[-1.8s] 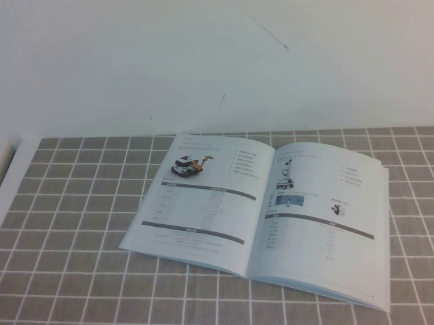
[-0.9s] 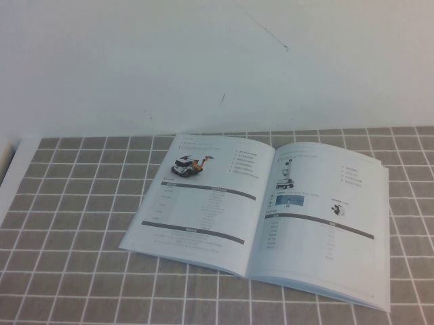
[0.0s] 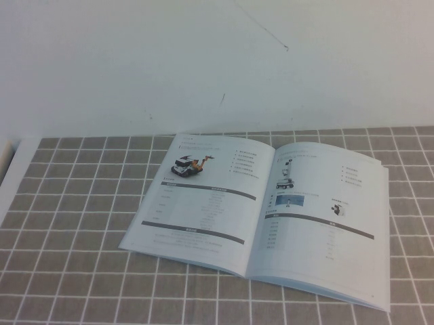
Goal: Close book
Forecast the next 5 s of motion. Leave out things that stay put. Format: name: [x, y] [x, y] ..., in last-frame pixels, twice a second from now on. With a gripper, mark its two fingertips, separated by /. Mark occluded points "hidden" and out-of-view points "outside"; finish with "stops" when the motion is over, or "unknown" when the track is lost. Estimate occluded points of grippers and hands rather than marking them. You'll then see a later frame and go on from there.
left gripper: outside outside [56, 272]/[57, 279] [100, 239]/[99, 246] [111, 225]/[109, 232] [111, 219]/[109, 225] [119, 217]/[118, 223] [128, 214]/[126, 221] [136, 212]/[135, 219] [145, 211]/[143, 217] [154, 204]/[152, 211]
right gripper: outside outside outside [376, 216]/[380, 225] [367, 233]/[370, 241] [355, 253]/[358, 261] [354, 253]/[357, 261] [353, 253]/[357, 261] [352, 253]/[355, 261] stops

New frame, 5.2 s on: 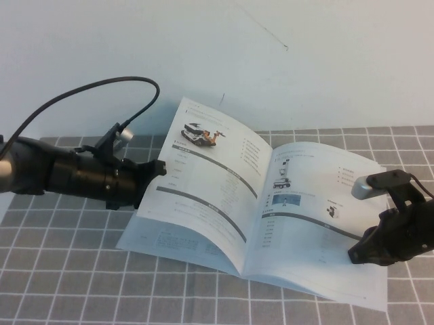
printed paper booklet: [261, 208] [262, 207] [261, 208] [261, 208] [261, 208] [263, 207] [275, 204] [289, 210] [303, 216] [314, 221] [314, 224]
left gripper: [157, 193]/[155, 200] [232, 175]/[231, 182] [235, 190]/[235, 198] [160, 201]/[159, 208] [140, 197]/[139, 204] [136, 205]/[133, 211] [169, 215]/[166, 221] [229, 182]/[227, 190] [289, 149]/[288, 159] [309, 114]/[307, 125] [163, 72]/[160, 83]
right gripper: [349, 253]/[353, 261] [349, 253]/[353, 261] [349, 253]/[353, 261] [349, 253]/[353, 261] [349, 253]/[353, 261] [349, 253]/[352, 261] [348, 253]/[351, 261] [359, 245]/[363, 253] [370, 237]/[375, 246] [379, 230]/[384, 240] outside

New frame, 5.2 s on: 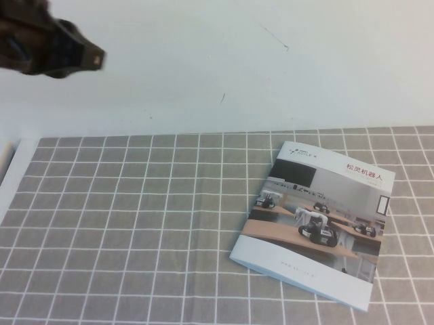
left gripper: [104, 55]/[102, 66] [47, 140]/[45, 148] [58, 165]/[56, 173] outside outside outside outside outside outside outside outside

